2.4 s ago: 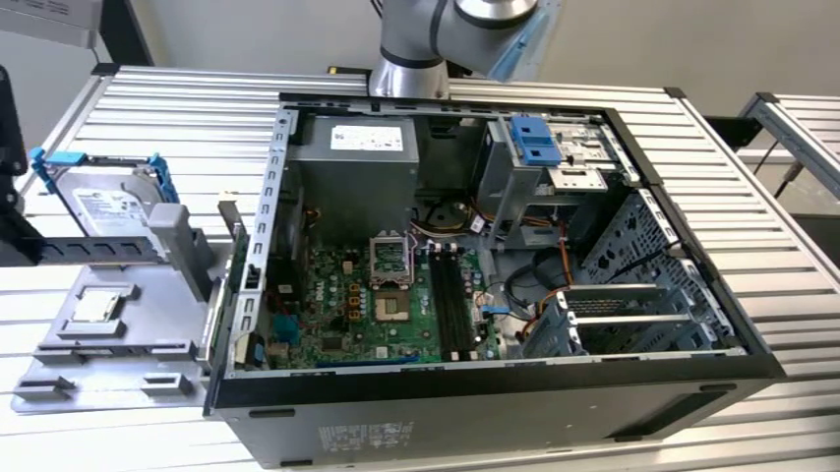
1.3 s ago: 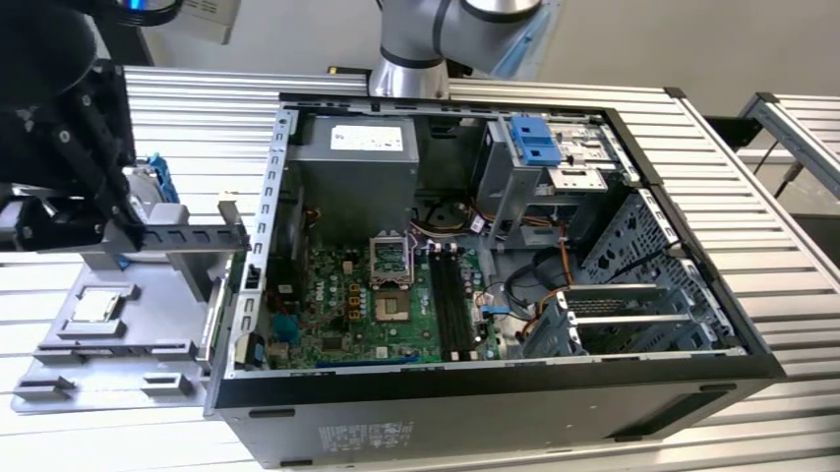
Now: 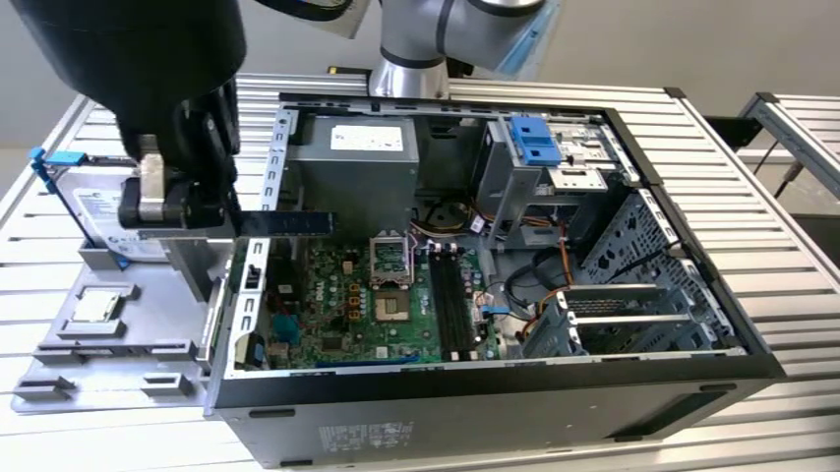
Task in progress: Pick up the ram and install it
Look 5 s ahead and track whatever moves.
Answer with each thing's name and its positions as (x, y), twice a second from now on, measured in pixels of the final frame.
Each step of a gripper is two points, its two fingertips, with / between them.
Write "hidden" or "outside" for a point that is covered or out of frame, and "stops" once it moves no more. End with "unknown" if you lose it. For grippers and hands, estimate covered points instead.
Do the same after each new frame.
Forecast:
RAM stick: (235, 224) (271, 221) (299, 219) (341, 216) (375, 215) (408, 214) (436, 213) (472, 212) (501, 212) (520, 208) (523, 199)
black robot gripper: (218, 228)/(220, 220) (257, 225)/(260, 217) (287, 223)/(290, 215) (335, 220)/(336, 212) (373, 218)/(373, 211) (409, 218)/(409, 210) (440, 217)/(438, 209) (480, 216)/(478, 208) (512, 216)/(509, 208) (532, 211)/(529, 203) (535, 201)/(532, 193)

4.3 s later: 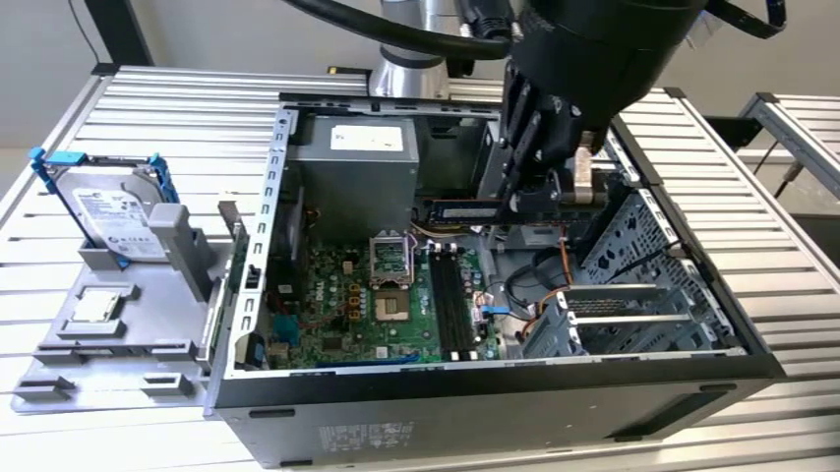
RAM stick: (518, 211) (522, 203) (525, 194) (526, 184) (520, 168) (516, 158) stops
black robot gripper: (530, 215)/(528, 207) (534, 205)/(531, 197) (537, 194)/(534, 188) (538, 183)/(535, 176) (530, 167)/(527, 161) (524, 157)/(521, 150) (520, 149)/(517, 143) stops

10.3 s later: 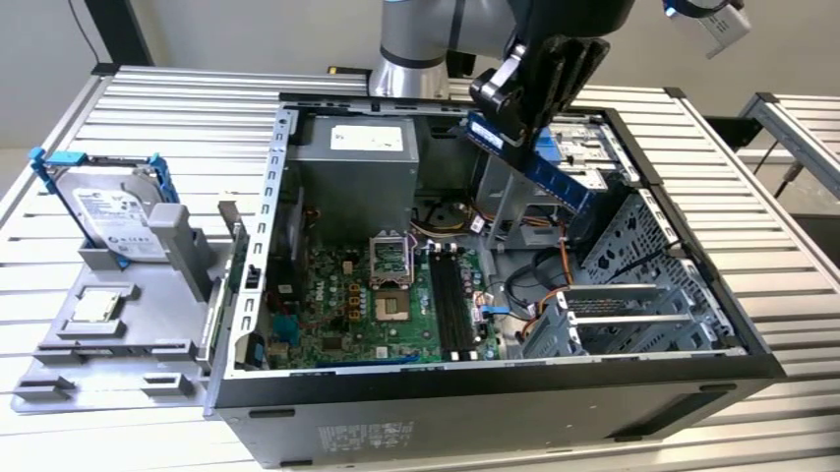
RAM stick: (526, 161) (527, 162) (527, 163) (527, 165) (524, 167) (522, 168) (521, 169) (519, 170) stops
black robot gripper: (514, 156)/(521, 152) (515, 158)/(522, 154) (516, 159)/(522, 155) (515, 161)/(522, 157) (513, 163)/(521, 159) (512, 164)/(520, 160) (510, 164)/(519, 161) (509, 165)/(518, 162) (508, 165)/(517, 163) stops

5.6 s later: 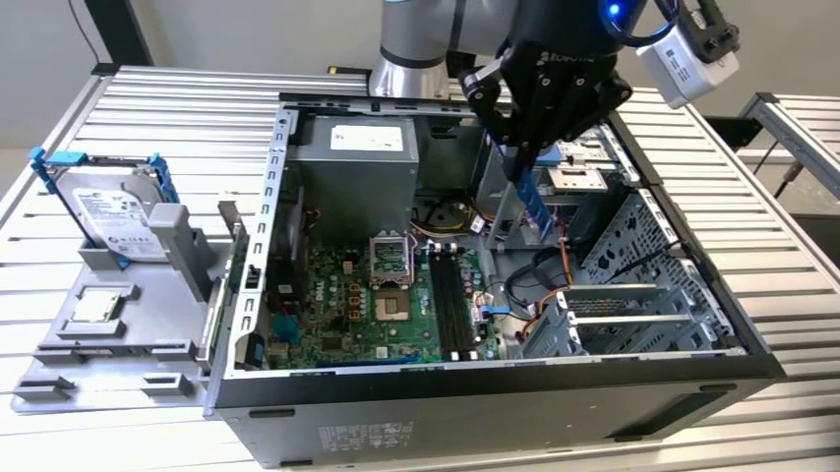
RAM stick: (520, 181) (520, 187) (520, 194) (518, 201) (515, 208) (511, 216) (508, 222) (505, 228) (501, 234) (499, 240) (494, 247)
black robot gripper: (511, 176)/(520, 174) (511, 181)/(520, 180) (511, 187)/(520, 186) (508, 194)/(518, 193) (505, 201)/(515, 200) (502, 209)/(511, 208) (500, 215)/(509, 214) (498, 221)/(507, 219) (496, 226)/(505, 225) (493, 232)/(503, 231) (489, 240)/(498, 238)

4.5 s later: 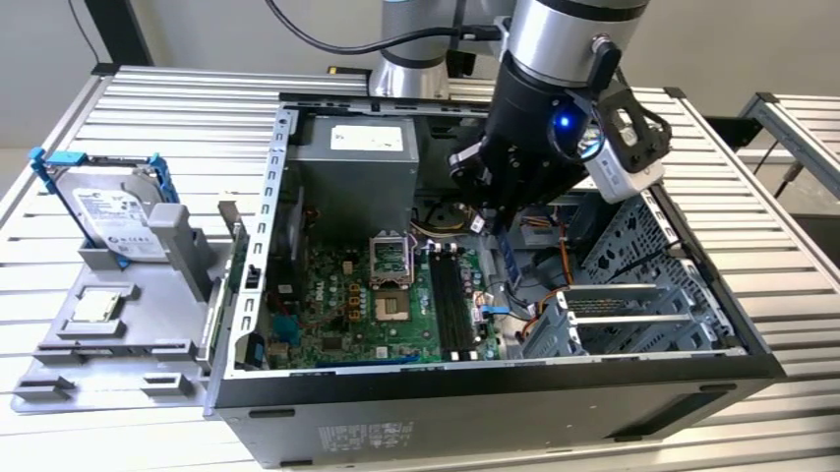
RAM stick: (499, 240) (494, 247) (489, 254) (484, 260) (482, 263) (479, 266) (477, 269) (475, 273) (474, 275) stops
black robot gripper: (493, 232)/(503, 231) (489, 240)/(498, 238) (484, 246)/(493, 245) (479, 252)/(488, 250) (477, 255)/(486, 253) (475, 258)/(484, 256) (473, 261)/(482, 260) (471, 265)/(480, 264) (470, 267)/(479, 266) stops

